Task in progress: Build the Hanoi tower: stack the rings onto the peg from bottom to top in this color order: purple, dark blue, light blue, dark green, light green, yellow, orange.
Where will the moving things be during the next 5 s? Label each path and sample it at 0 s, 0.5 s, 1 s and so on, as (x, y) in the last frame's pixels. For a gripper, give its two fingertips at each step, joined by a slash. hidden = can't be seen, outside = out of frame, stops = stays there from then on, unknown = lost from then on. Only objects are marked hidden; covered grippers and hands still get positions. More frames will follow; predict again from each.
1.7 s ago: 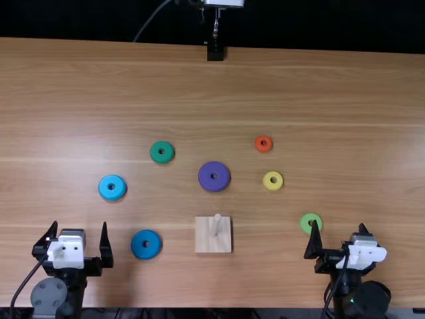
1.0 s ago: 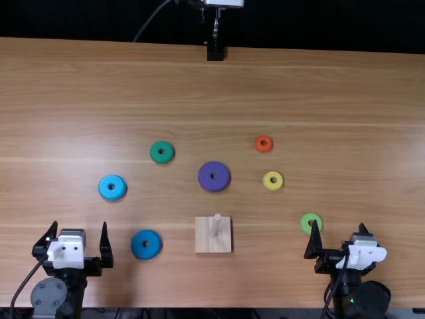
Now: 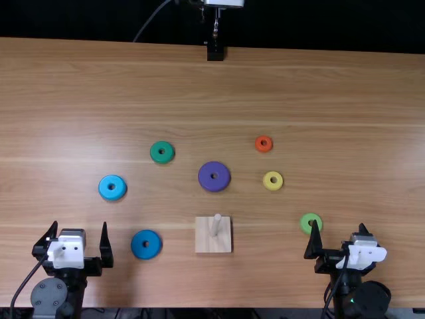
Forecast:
robot's left gripper: (60, 222)/(106, 224) (57, 219)/(104, 221) (58, 172)/(109, 174) (117, 148)/(164, 148) (161, 151)/(201, 166) (183, 156)/(219, 173) (188, 162)/(222, 182) (191, 168)/(223, 189) (190, 173)/(221, 193) (200, 167)/(231, 186) (201, 167)/(232, 186)

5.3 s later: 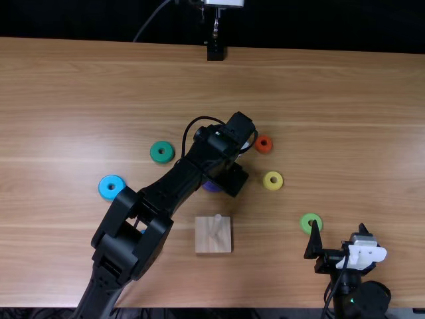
purple ring: (214, 176) (217, 179) (215, 182) (203, 182) (196, 179) (192, 185) (202, 197) (210, 206) (214, 213) (212, 220) (214, 222)
robot's left gripper: (201, 167)/(232, 186) (206, 170)/(233, 186) (202, 172)/(229, 189) (191, 170)/(220, 187) (183, 168)/(215, 184) (175, 173)/(212, 185) (185, 189)/(224, 199) (192, 196)/(232, 205) (197, 202)/(237, 211) (194, 210)/(233, 219) (199, 213)/(238, 223)

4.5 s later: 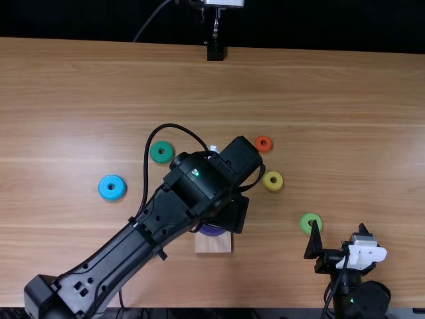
purple ring: (212, 220) (214, 221) (216, 223) (217, 222) (213, 217) (214, 218) (215, 222) (215, 226) (211, 235) stops
robot's left gripper: (194, 210)/(233, 219) (199, 213)/(238, 223) (200, 213)/(239, 224) (200, 213)/(239, 223) (196, 206)/(235, 214) (196, 207)/(235, 216) (197, 212)/(236, 221) (196, 212)/(237, 222) (191, 212)/(236, 222) (170, 174)/(215, 176) (129, 210)/(173, 217)

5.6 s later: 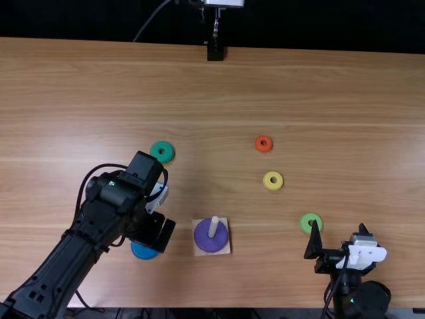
robot's left gripper: (124, 227)/(163, 241) (123, 222)/(160, 239) (118, 230)/(155, 245) (121, 233)/(158, 249) (122, 237)/(159, 252) (126, 234)/(163, 249) (124, 238)/(161, 253) (137, 235)/(166, 247) (131, 243)/(162, 256) (131, 243)/(162, 256) (136, 239)/(162, 250)

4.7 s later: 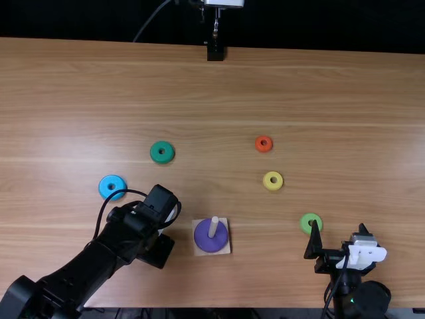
robot's left gripper: (133, 243)/(160, 255) (134, 240)/(162, 250) (135, 221)/(167, 229) (154, 210)/(188, 217) (178, 211)/(212, 219) (190, 218)/(224, 227) (195, 217)/(229, 226) (198, 219)/(232, 228) (195, 217)/(236, 228) (182, 194)/(228, 201) (138, 164)/(184, 168)

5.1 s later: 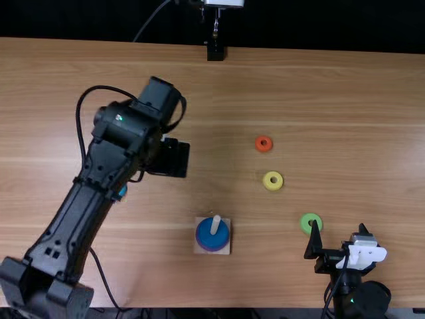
robot's left gripper: (132, 162)/(178, 166) (109, 162)/(151, 167) (110, 167)/(148, 173) (95, 181)/(134, 185) (89, 178)/(128, 181) (87, 184)/(126, 189) (88, 184)/(126, 188) (88, 187)/(126, 192) (98, 177)/(126, 180) (99, 180)/(128, 183) (94, 192)/(129, 195)

